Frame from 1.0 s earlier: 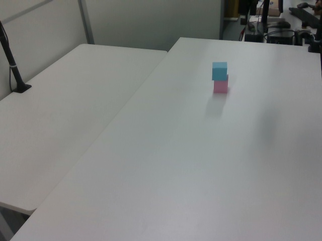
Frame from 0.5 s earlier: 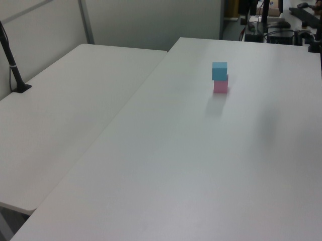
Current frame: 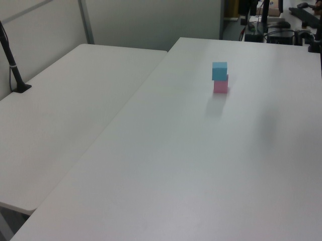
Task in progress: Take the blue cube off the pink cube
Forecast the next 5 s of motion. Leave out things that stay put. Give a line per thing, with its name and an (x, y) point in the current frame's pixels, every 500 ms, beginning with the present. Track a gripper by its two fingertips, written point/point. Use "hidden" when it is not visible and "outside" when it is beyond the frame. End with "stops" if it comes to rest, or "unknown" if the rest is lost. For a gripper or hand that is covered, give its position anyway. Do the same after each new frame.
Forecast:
blue cube: (219, 71) (219, 71) (219, 71) (219, 71) (219, 71) (219, 72) (226, 69) (249, 69) (266, 76) (272, 82) (273, 83)
gripper: (253, 17)/(245, 26) (256, 17)/(250, 26) (241, 29)/(240, 39) (228, 52)/(225, 61) (225, 58)/(222, 67) (220, 68)/(217, 75) (224, 66)/(221, 71) (250, 66)/(247, 71) (274, 71)/(273, 76) (272, 80)/(271, 85) (275, 73)/(272, 83)

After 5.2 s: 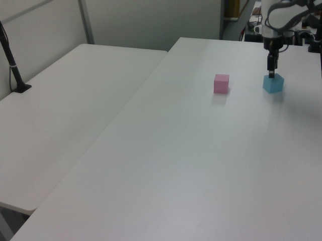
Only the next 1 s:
gripper: (275, 71)/(273, 80) (284, 28)/(280, 33) (279, 10)/(273, 16)

